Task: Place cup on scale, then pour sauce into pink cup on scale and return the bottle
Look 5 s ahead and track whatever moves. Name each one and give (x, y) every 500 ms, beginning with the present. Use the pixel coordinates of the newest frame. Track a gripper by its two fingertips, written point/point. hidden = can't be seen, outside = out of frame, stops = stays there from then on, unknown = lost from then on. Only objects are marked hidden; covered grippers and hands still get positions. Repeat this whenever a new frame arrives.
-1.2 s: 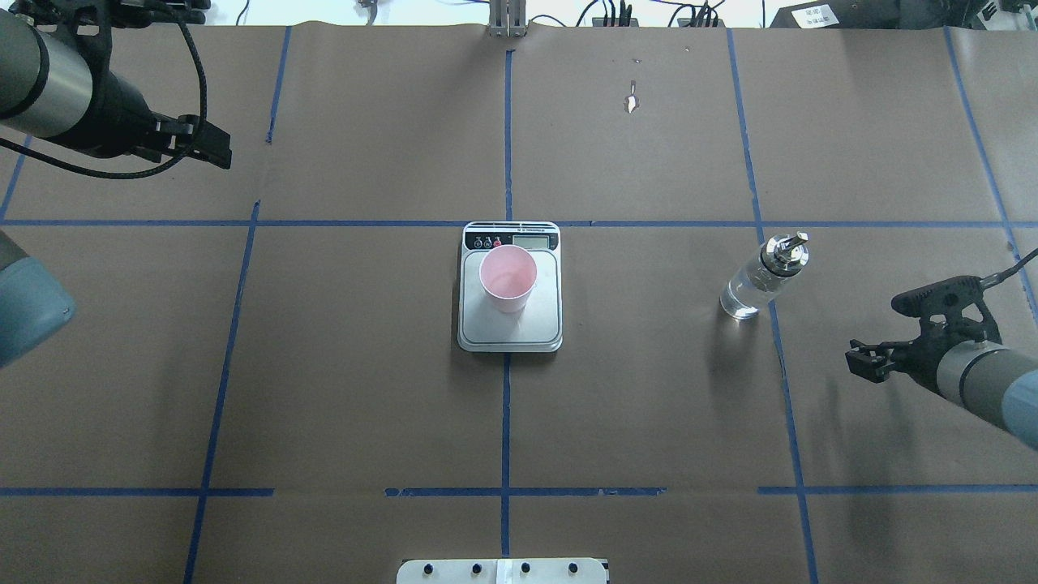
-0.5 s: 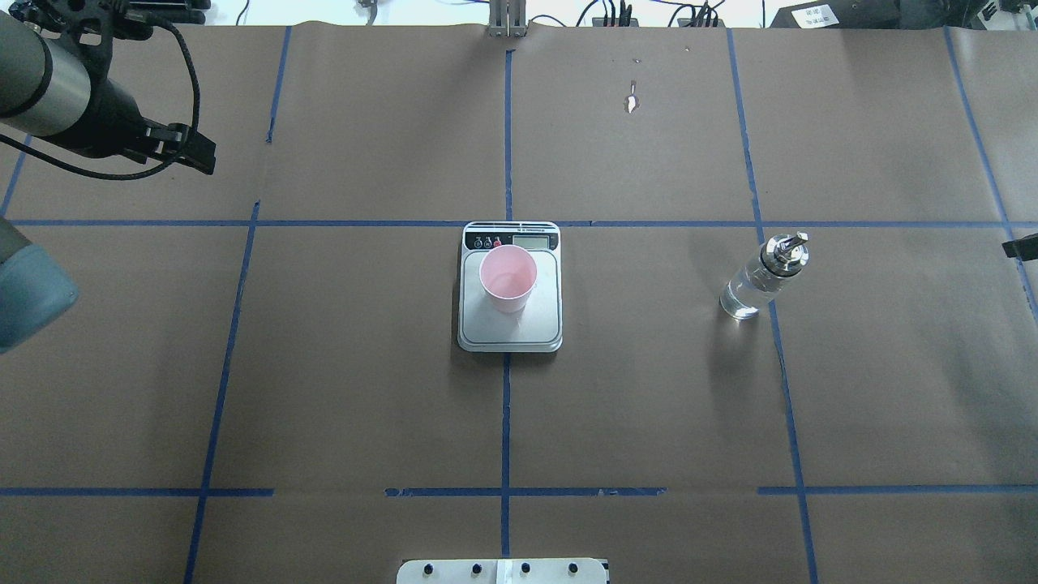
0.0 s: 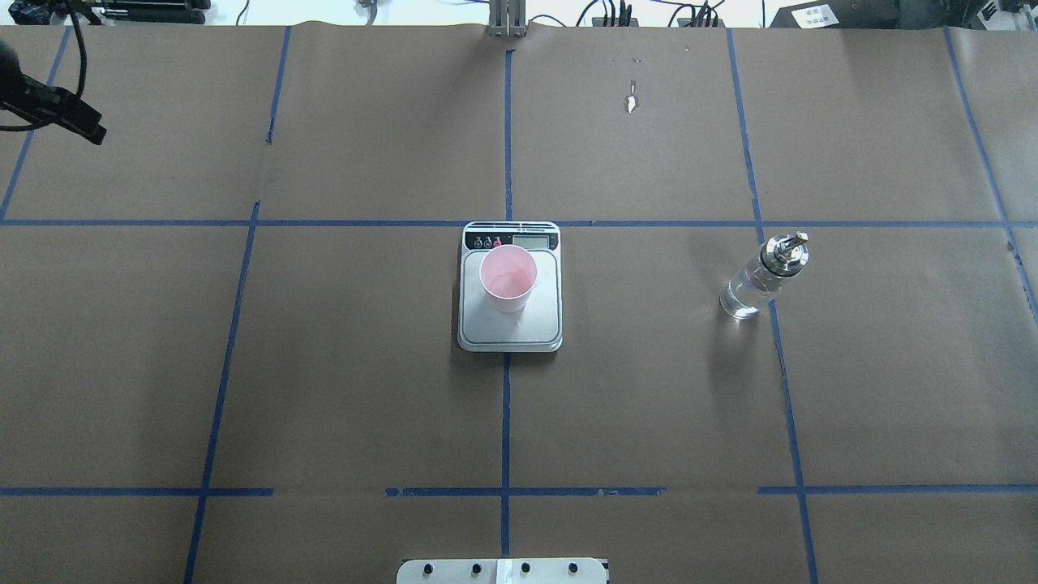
robot's left gripper: (44, 118)/(102, 137) outside outside outside outside outside outside outside outside outside outside
robot's right gripper: (1036, 226)/outside outside outside outside outside outside outside outside stops

